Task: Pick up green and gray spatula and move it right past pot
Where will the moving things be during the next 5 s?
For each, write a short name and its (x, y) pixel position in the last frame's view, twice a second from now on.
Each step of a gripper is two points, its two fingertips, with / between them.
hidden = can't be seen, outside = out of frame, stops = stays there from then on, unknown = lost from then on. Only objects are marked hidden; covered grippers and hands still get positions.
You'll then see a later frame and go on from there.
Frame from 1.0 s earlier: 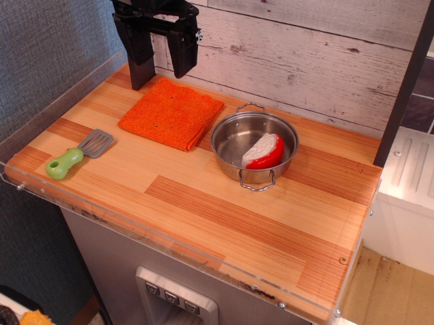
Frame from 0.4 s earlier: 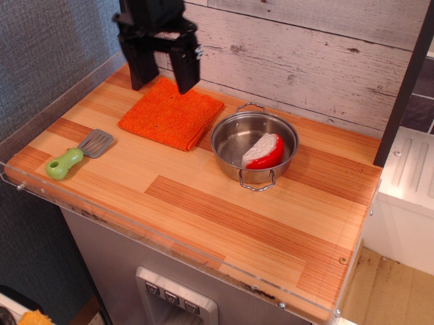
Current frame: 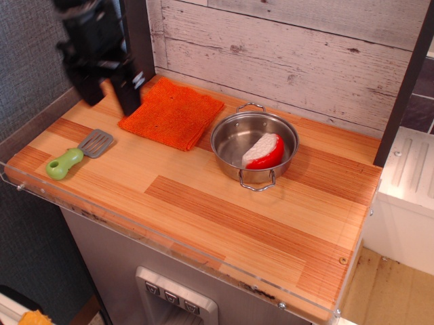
green and gray spatula: (80, 154) (80, 154) (80, 154) (78, 151) (87, 149) (179, 170) (276, 213) (290, 220) (281, 217) stops
black robot gripper: (93, 104)/(130, 114) (69, 131)/(101, 145) (60, 148)/(88, 167) (63, 152)/(79, 163) (72, 150)/(89, 161) (165, 172)/(184, 182) (264, 221)/(285, 234) (276, 228)/(301, 240) (263, 225)/(293, 236) (241, 189)/(294, 208) (172, 113)/(222, 131)

